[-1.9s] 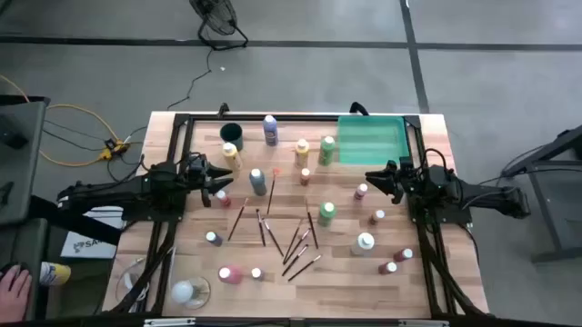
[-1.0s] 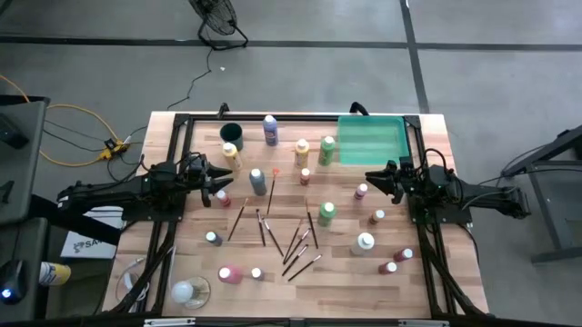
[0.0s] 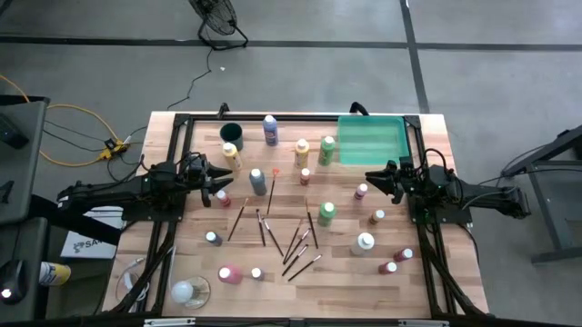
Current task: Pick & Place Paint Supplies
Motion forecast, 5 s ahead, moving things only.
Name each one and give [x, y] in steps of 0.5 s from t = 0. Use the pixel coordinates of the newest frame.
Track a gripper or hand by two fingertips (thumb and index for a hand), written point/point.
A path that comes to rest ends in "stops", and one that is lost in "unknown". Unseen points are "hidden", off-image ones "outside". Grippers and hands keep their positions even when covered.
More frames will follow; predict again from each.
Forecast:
small purple paint bottle: [360, 192] [360, 192] [360, 192] [360, 192] [360, 192] [360, 192] [360, 192] [361, 192] [370, 178] [387, 144] [387, 127]
robot's right gripper: [365, 178]/[365, 174] [365, 178]/[365, 174] [367, 175]/[366, 172] [370, 181]/[373, 178] [361, 182]/[371, 178] [356, 189]/[371, 185] [357, 189]/[371, 186] [361, 189]/[367, 188] [373, 175]/[380, 174] [389, 141]/[396, 139] [389, 126]/[396, 125]

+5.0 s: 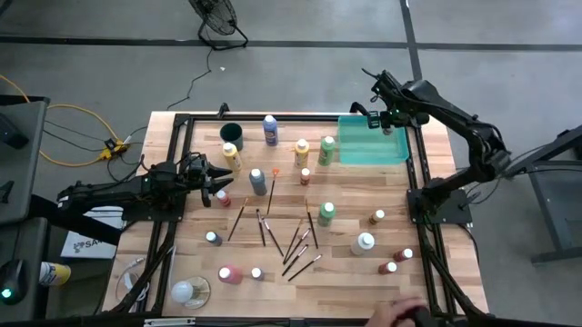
small purple paint bottle: [387, 127] [386, 124] [386, 121] [390, 140] [399, 149] [399, 149] hidden hidden hidden [402, 152] [402, 152]
hand on the left: [413, 322]/[426, 303] [413, 302]/[427, 284] [414, 282]/[428, 265] [408, 304]/[419, 287] [413, 323]/[427, 307] [419, 322]/[430, 304] outside outside outside outside outside
robot's right gripper: [389, 126]/[396, 125] [387, 122]/[393, 123] [385, 119]/[391, 121] [391, 137]/[398, 138] [399, 147]/[405, 149] [400, 146]/[406, 148] [398, 146]/[409, 150] [397, 149]/[411, 152] [389, 176]/[403, 174] [382, 203]/[395, 200] [375, 213]/[389, 211]

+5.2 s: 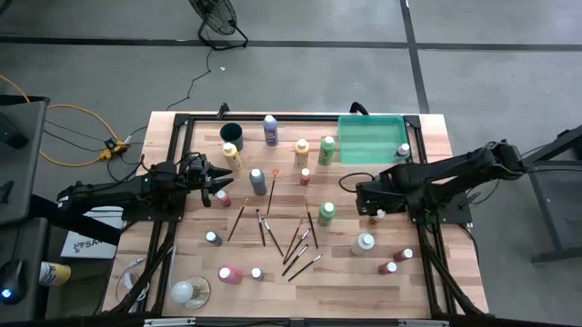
small brown paint bottle: [376, 217] [376, 217] [373, 210] [362, 173] [372, 136] [386, 123] [388, 120] [390, 126] [393, 138] stops
hand on the left: outside outside outside outside outside [407, 296]/[423, 276] [415, 276]/[430, 257] [416, 273]/[431, 256] [416, 273]/[431, 257] [415, 310]/[428, 291] outside
robot's right gripper: [374, 214]/[388, 212] [377, 215]/[385, 214] [373, 212]/[379, 211] [362, 168]/[368, 166] [376, 133]/[383, 133] [386, 121]/[392, 123] [387, 118]/[393, 121] [387, 115]/[395, 120] [386, 116]/[396, 122] [381, 121]/[394, 124] [390, 164]/[404, 162]

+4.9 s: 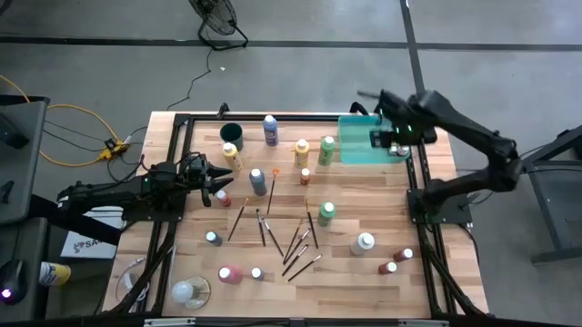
small magenta paint bottle: [403, 255] [403, 255] [403, 255] hidden hidden hidden hidden hidden hidden hidden [399, 139]
robot's right gripper: [389, 151]/[403, 149] [403, 206]/[417, 203] [399, 232]/[415, 232] [404, 250]/[419, 252] [401, 252]/[414, 254] [404, 251]/[413, 252] [408, 213]/[415, 213] [394, 168]/[401, 168] [395, 143]/[401, 145] [397, 137]/[403, 140] [400, 138]/[406, 141]

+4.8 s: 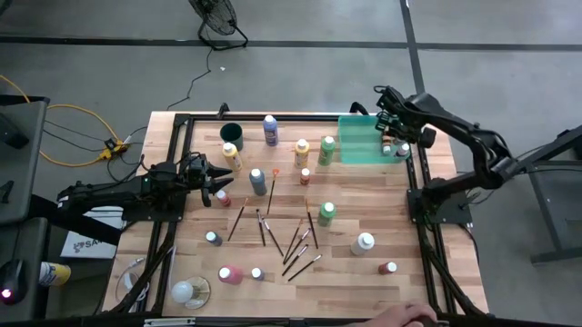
small brown paint bottle: [386, 141] [386, 142] [387, 142] [387, 143] [387, 143] [387, 143] [387, 143] [381, 141] [362, 138] [353, 136] [348, 135]
hand on the left: [421, 325]/[436, 317] [424, 319]/[439, 309] [428, 312]/[441, 301] [428, 311]/[441, 300] [428, 311]/[441, 300] [427, 311]/[440, 301] [426, 312]/[440, 302] [426, 312]/[439, 301] [431, 322]/[444, 312] outside outside
robot's right gripper: [399, 138]/[406, 140] [400, 141]/[407, 143] [403, 140]/[410, 142] [404, 139]/[411, 142] [404, 139]/[411, 141] [403, 141]/[410, 143] [402, 140]/[409, 142] [401, 139]/[409, 142] [393, 138]/[406, 142] [392, 151]/[407, 152] [393, 175]/[408, 172]

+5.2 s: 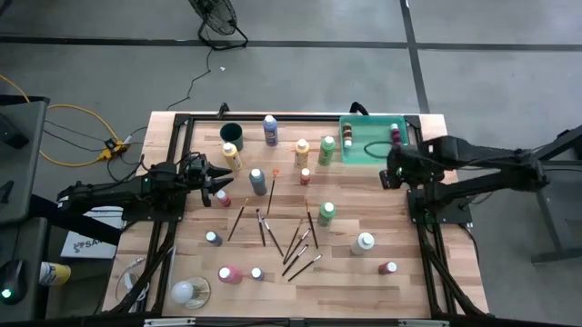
small red paint bottle: [387, 268] [387, 268] [387, 268] hidden hidden hidden hidden hidden [387, 183] [386, 167] [385, 151]
robot's right gripper: [391, 185]/[406, 183] [392, 218]/[408, 217] [385, 253]/[403, 254] [384, 267]/[402, 268] [385, 267]/[398, 268] [387, 267]/[395, 268] [390, 264]/[398, 264] [400, 223]/[408, 223] [395, 185]/[402, 185] [376, 153]/[382, 155] [385, 150]/[392, 152]

